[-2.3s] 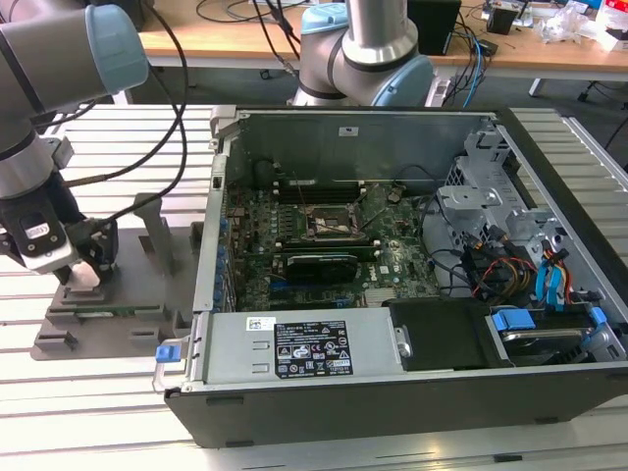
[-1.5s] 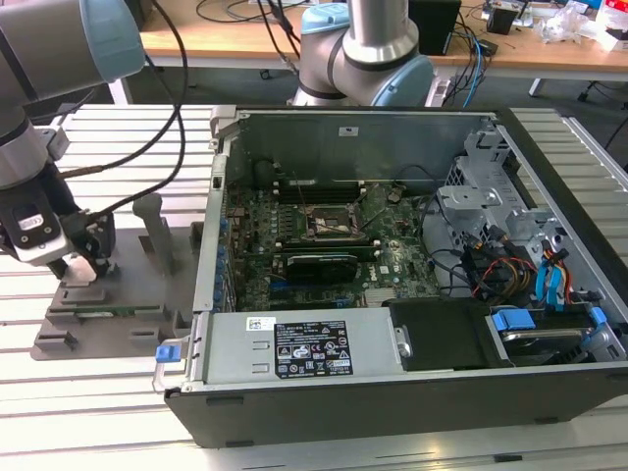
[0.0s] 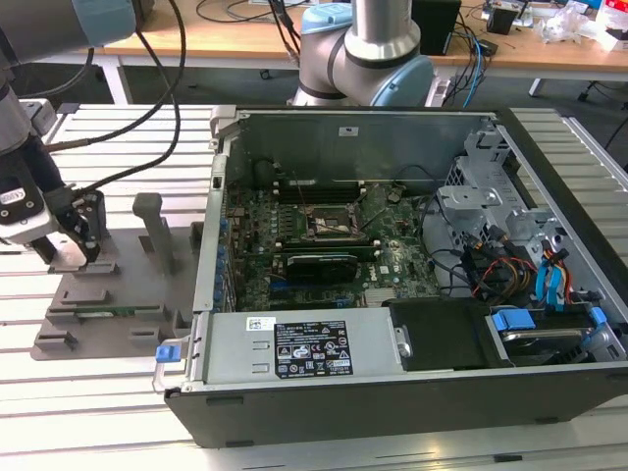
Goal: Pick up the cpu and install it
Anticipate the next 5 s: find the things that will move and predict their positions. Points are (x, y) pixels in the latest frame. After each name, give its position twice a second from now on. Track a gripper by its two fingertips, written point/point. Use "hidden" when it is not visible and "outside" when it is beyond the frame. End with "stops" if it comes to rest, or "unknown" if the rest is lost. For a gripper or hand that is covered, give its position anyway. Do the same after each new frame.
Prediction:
silver square CPU: (68, 256) (63, 250) (58, 243) (53, 237) (44, 224) (39, 216) (33, 207) (27, 198) (18, 184) (10, 168) (4, 150)
gripper: (99, 261)/(64, 263) (95, 255)/(59, 257) (91, 247)/(54, 250) (87, 241)/(49, 243) (80, 229)/(41, 231) (75, 221)/(35, 223) (69, 210)/(27, 212) (64, 203)/(22, 205) (57, 190)/(12, 192) (51, 180)/(5, 182) (41, 163)/outside

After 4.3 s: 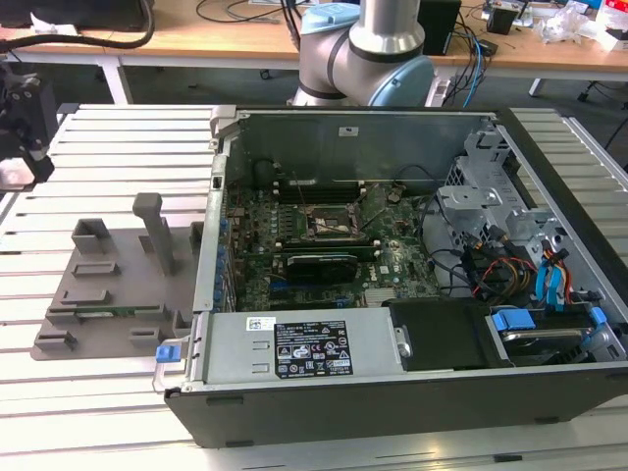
silver square CPU: (13, 176) (6, 157) (1, 142) hidden hidden hidden hidden hidden hidden hidden (3, 128)
gripper: (54, 186)/(9, 188) (45, 171)/outside (35, 154)/outside (27, 140)/outside (16, 122)/outside (4, 101)/outside outside outside (11, 107)/outside (23, 126)/outside (33, 143)/outside

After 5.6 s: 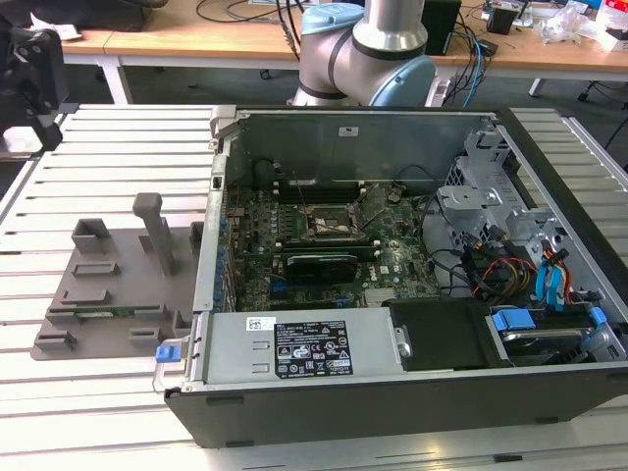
silver square CPU: (20, 141) (62, 144) (102, 146) (136, 147) (167, 147) (193, 147) (211, 148) (231, 148) (260, 149) (280, 150) (300, 151)
gripper: (69, 155)/(22, 157) (105, 156)/(59, 157) (138, 156)/(92, 158) (169, 157)/(124, 158) (200, 157)/(156, 159) (224, 158)/(180, 159) (240, 158)/(197, 159) (260, 158)/(218, 160) (282, 158)/(239, 160) (302, 159)/(260, 160) (322, 159)/(281, 161)

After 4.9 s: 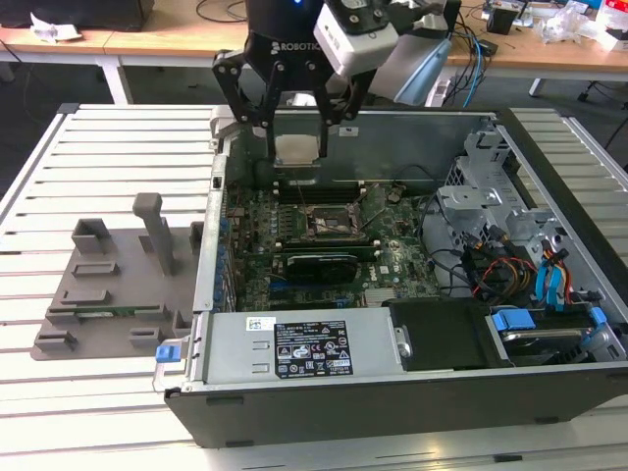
silver square CPU: (296, 151) (314, 152) (333, 152) (354, 153) (370, 154) (391, 155) (415, 156) (405, 160) (394, 165) (384, 169) (374, 174)
gripper: (318, 159)/(277, 161) (335, 159)/(293, 161) (353, 160)/(312, 162) (370, 160)/(330, 162) (386, 160)/(345, 162) (408, 161)/(368, 163) (428, 162)/(388, 163) (429, 163)/(390, 164) (413, 167)/(375, 169) (395, 171)/(357, 173) (391, 178)/(353, 179)

